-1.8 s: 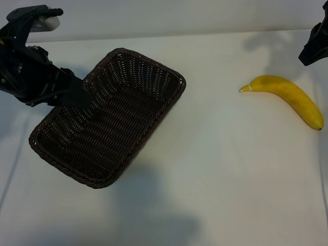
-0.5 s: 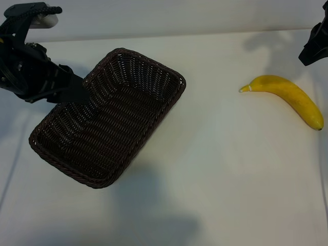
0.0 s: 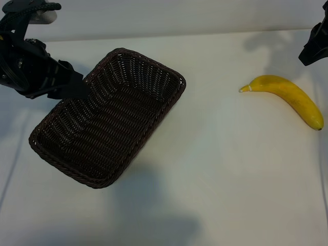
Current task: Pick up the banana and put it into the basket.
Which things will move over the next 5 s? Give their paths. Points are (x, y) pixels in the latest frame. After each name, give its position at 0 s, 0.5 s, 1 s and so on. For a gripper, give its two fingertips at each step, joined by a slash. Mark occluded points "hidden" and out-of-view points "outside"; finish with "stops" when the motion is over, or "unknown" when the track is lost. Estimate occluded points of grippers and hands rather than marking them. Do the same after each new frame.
robot's left gripper: (69, 89)/(87, 92) (60, 95)/(78, 95) (44, 103)/(62, 102) (29, 98)/(48, 96) (7, 108)/(27, 101) (4, 104)/(24, 93) (13, 127)/(32, 115) (18, 136)/(37, 124) (19, 142)/(38, 130) (26, 148)/(44, 136) (33, 154)/(50, 142)
robot's right gripper: (303, 61)/(311, 56) (303, 61)/(311, 56) (303, 61)/(311, 56) (303, 61)/(311, 56) (303, 61)/(311, 56) (303, 61)/(311, 56) (303, 61)/(311, 56) (303, 60)/(311, 55) (303, 60)/(311, 55) (302, 53)/(310, 49) (302, 52)/(310, 48)

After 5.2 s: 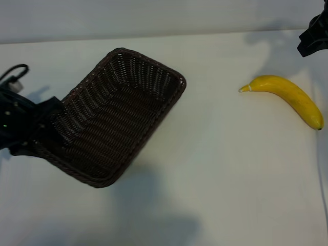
dark brown wicker basket: (109, 117) (117, 114) (118, 113) (123, 107) (130, 96) (134, 88) (137, 79) (124, 87) (105, 112) (119, 83) (167, 96)
robot's left gripper: (42, 154)/(59, 143) (62, 159)/(79, 148) (62, 158)/(76, 149) (64, 158)/(77, 150) (65, 121)/(76, 115) (59, 108)/(70, 101) (58, 103)/(69, 99) (45, 74)/(56, 73) (38, 68)/(49, 70) (41, 64)/(53, 64) (96, 84)/(106, 83)

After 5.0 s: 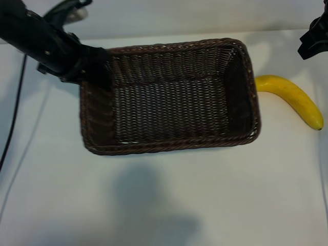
dark brown wicker basket: (171, 97) (188, 94) (194, 100) (191, 112) (190, 112) (191, 112) stops
robot's left gripper: (100, 85)/(110, 84) (121, 85)/(131, 84) (130, 93)/(139, 91) (129, 101)/(138, 100) (129, 101)/(138, 99) (130, 102)/(139, 101) (129, 102)/(141, 100) (127, 103)/(143, 100) (118, 90)/(135, 87) (98, 54)/(116, 52) (94, 46)/(113, 45)

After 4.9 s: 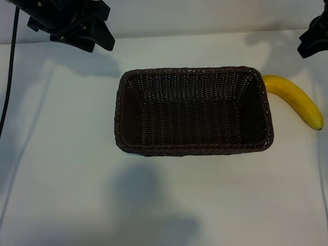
robot's left gripper: (94, 46)/(113, 45) (94, 47)/(113, 45) (79, 69)/(98, 71) (67, 99)/(87, 103) (57, 96)/(77, 96) (58, 92)/(77, 92) (58, 89)/(77, 91) (58, 89)/(77, 91) (58, 89)/(77, 91) (58, 87)/(78, 89) (58, 86)/(78, 87)
robot's right gripper: (302, 54)/(310, 49) (302, 54)/(310, 50) (303, 53)/(311, 49) (302, 53)/(311, 49) (302, 53)/(311, 49) (303, 51)/(312, 47) (311, 58)/outside (311, 55)/outside (301, 75)/(320, 65) (298, 74)/(316, 62) (292, 88)/(309, 77)

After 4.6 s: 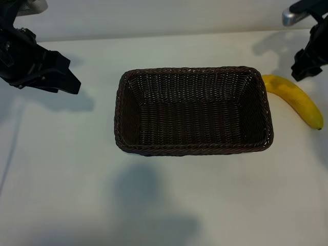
yellow banana: (288, 96) (288, 96) (288, 96) (288, 96) (288, 96) (288, 97) (289, 94) (295, 73) (298, 63) (301, 53) (275, 60)
robot's right gripper: (297, 77)/(315, 65) (290, 88)/(306, 76) (287, 91)/(303, 79) (284, 102)/(299, 91) (283, 101)/(298, 90) (284, 104)/(294, 96) (285, 104)/(295, 97) (297, 78)/(308, 69) (316, 65)/outside (302, 65)/(316, 56) (244, 68)/(257, 58)

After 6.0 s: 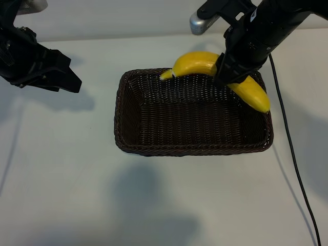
yellow banana: (219, 75) (223, 82) (219, 84) (210, 94) (207, 105) (206, 109) (204, 117) (204, 120) stops
robot's right gripper: (219, 82)/(230, 70) (225, 90)/(230, 74) (221, 90)/(224, 74) (210, 101)/(213, 86) (207, 111)/(210, 96) (207, 110)/(210, 95) (208, 112)/(212, 93) (211, 104)/(215, 84) (218, 78)/(221, 55) (226, 80)/(230, 58) (251, 69)/(258, 52)

